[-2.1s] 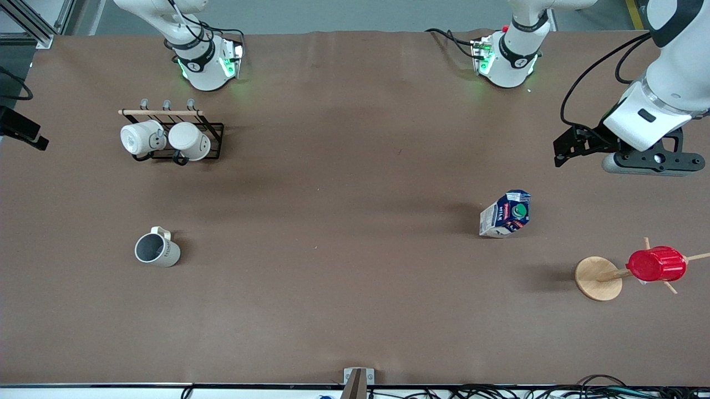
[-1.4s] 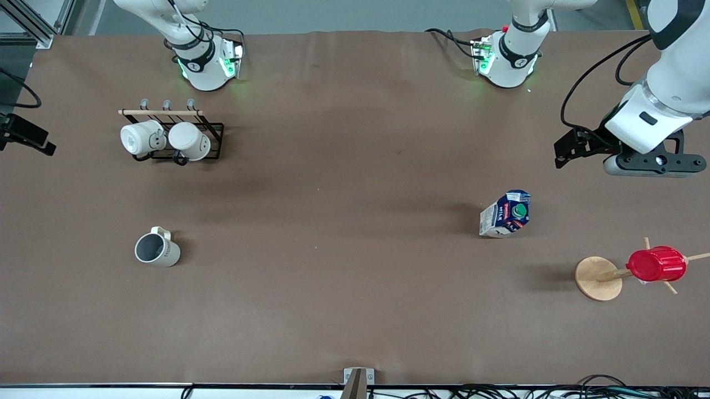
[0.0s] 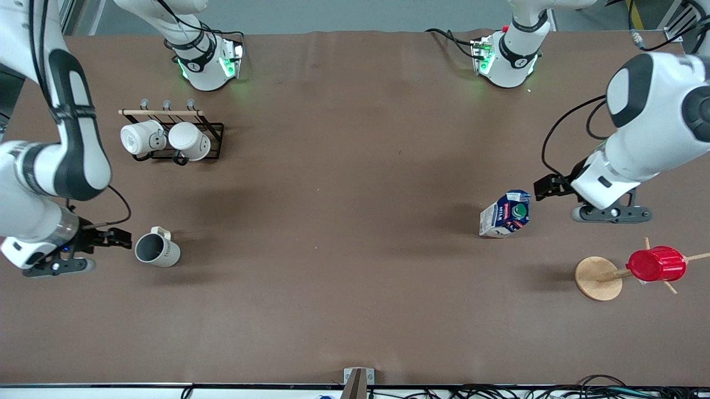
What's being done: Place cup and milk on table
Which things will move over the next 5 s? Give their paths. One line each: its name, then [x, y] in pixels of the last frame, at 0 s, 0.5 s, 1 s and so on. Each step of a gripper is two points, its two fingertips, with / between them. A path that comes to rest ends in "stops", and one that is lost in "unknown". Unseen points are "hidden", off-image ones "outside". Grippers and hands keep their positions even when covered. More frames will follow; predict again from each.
gray mug: [158, 248] [158, 248] [158, 248] [162, 247] [228, 239] [291, 230] [324, 226] [346, 224] stops
blue and white milk carton: [505, 215] [505, 215] [505, 215] [505, 215] [505, 215] [505, 215] [505, 215] [505, 215] [505, 216] [501, 222] [479, 229]
robot's left gripper: [538, 198]/[577, 199] [525, 201]/[561, 202] [518, 201]/[553, 202] [511, 205]/[545, 206] [507, 204]/[540, 206] [505, 202]/[538, 203] [504, 200]/[536, 201] [504, 200]/[536, 202] [506, 202]/[534, 203] [516, 211]/[526, 212] [496, 215]/[505, 217]
robot's right gripper: [94, 249]/[129, 245] [122, 253]/[152, 247] [137, 252]/[154, 248] [147, 252]/[148, 252] [212, 243]/[214, 243] [296, 226]/[298, 226] [332, 221]/[334, 221] [335, 219]/[338, 220] [314, 224]/[337, 232] [169, 220]/[206, 235] [37, 190]/[81, 200]

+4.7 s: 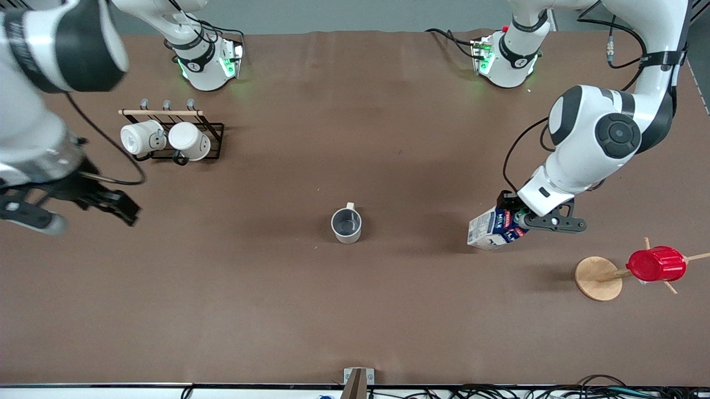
blue and white milk carton: [496, 226] [464, 232] [419, 233] [393, 232] [382, 231] stops
robot's left gripper: [509, 213]/[519, 214] [478, 217]/[483, 218] [422, 217]/[426, 217] [394, 220]/[398, 220] [388, 217]/[392, 217] [388, 214]/[392, 214] [382, 212]/[394, 213] [374, 216]/[407, 214] [425, 221]/[463, 215] [489, 200]/[531, 196] [558, 184]/[602, 183]
robot's right gripper: [91, 207]/[132, 222] [10, 173]/[56, 179] outside/[45, 166] outside/[46, 166] outside/[45, 165] outside/[46, 162] stops

